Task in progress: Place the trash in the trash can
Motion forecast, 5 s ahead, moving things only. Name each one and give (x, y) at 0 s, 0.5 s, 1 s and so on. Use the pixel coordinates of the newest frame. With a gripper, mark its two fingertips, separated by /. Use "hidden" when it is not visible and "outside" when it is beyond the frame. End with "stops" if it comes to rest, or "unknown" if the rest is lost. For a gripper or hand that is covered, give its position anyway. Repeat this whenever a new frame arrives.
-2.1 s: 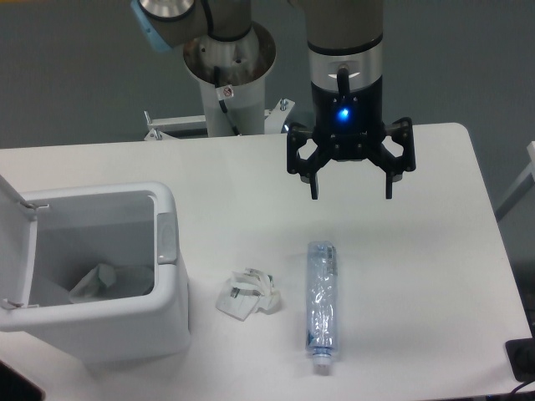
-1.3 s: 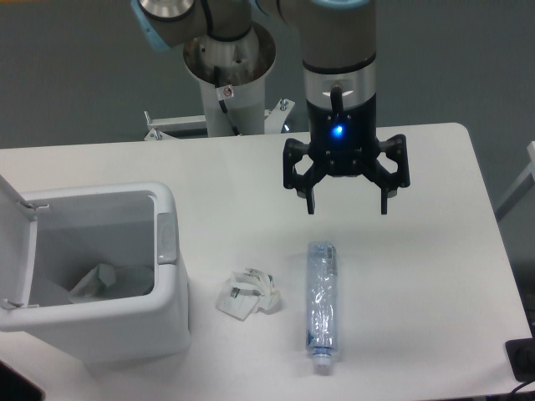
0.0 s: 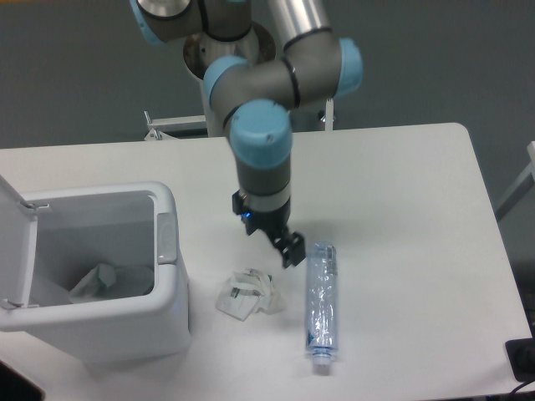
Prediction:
crumpled white wrapper: (248, 294) (248, 294) (254, 295) (260, 296) (270, 303) (277, 322) (186, 261) (132, 255) (128, 271) (125, 284) (125, 284)
gripper: (286, 264)/(254, 233) (260, 291)/(234, 258) (253, 292)/(236, 269) (245, 283)/(245, 283) (248, 292)/(248, 292) (256, 318)/(256, 318) (148, 246)/(148, 246) (92, 239)/(56, 221) (152, 227)/(80, 200) (331, 275)/(266, 274) (352, 327)/(298, 327)

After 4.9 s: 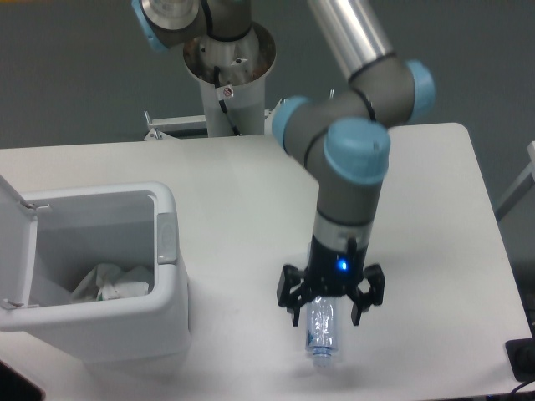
clear plastic bottle: (322, 305) (322, 305) (322, 305) (322, 305) (322, 305) (324, 308) (325, 311) (323, 329) (286, 310) (147, 255) (78, 261)
gripper: (354, 317)/(298, 318) (352, 329)/(302, 325) (349, 336)/(301, 330) (344, 339)/(298, 332) (346, 338)/(303, 332) (337, 339)/(307, 335) (338, 339)/(308, 335) (347, 375)/(308, 373) (320, 340)/(267, 338) (165, 283)/(105, 272) (84, 300)/(28, 284)

